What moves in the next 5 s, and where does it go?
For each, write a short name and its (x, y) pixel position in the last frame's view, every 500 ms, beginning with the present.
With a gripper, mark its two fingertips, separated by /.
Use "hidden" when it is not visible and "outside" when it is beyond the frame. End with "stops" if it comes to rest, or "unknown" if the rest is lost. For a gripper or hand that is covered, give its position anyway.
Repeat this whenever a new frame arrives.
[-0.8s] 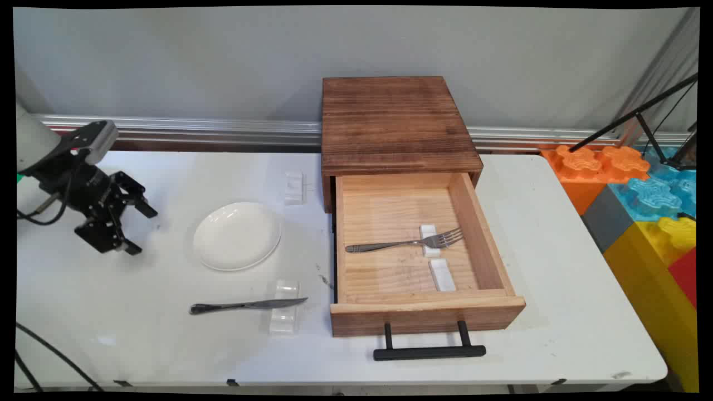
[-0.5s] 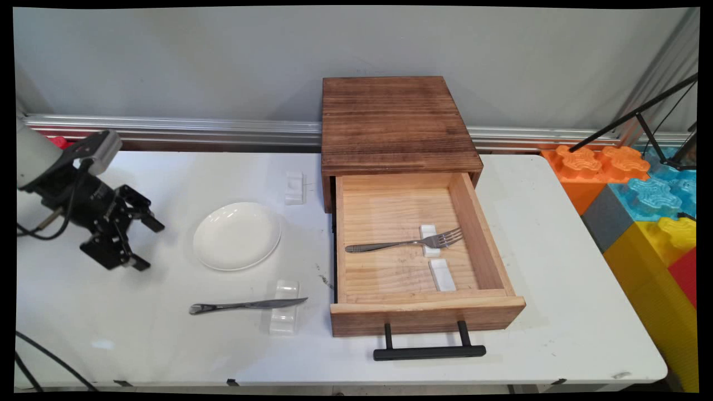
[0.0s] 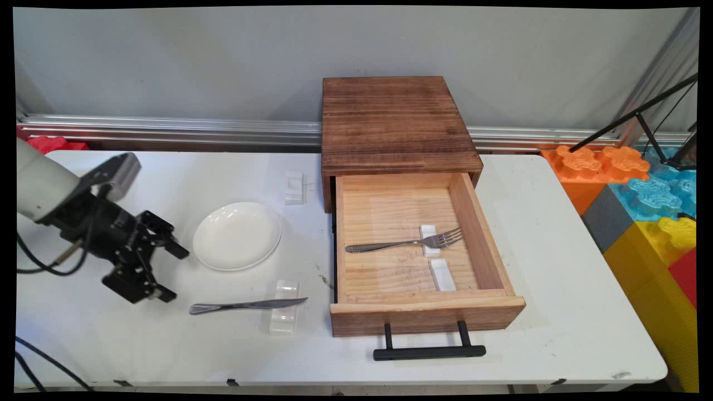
silver table knife: (248, 305) (248, 305) (248, 305) (248, 305) (248, 305) (248, 305) (245, 299) (240, 292) (238, 272) (266, 245) (321, 228)
black robot gripper: (187, 254)/(174, 297) (216, 267)/(204, 312) (237, 278)/(227, 323) (247, 283)/(237, 328) (251, 289)/(244, 325) (254, 296)/(250, 316) (250, 294)/(247, 307) (244, 290)/(242, 298) (243, 270)/(240, 279) (269, 243)/(267, 253) (324, 226)/(321, 237)

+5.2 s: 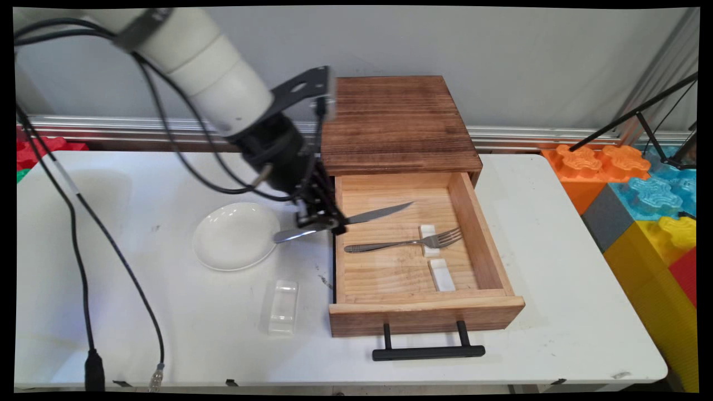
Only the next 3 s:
silver table knife: (343, 222) (395, 224) (421, 234) (429, 250) (425, 263) (420, 273) (417, 280)
black robot gripper: (346, 219)/(343, 231) (395, 222)/(395, 233) (424, 231)/(426, 242) (431, 246)/(432, 257) (426, 260)/(427, 270) (419, 270)/(420, 280) (417, 277)/(418, 286)

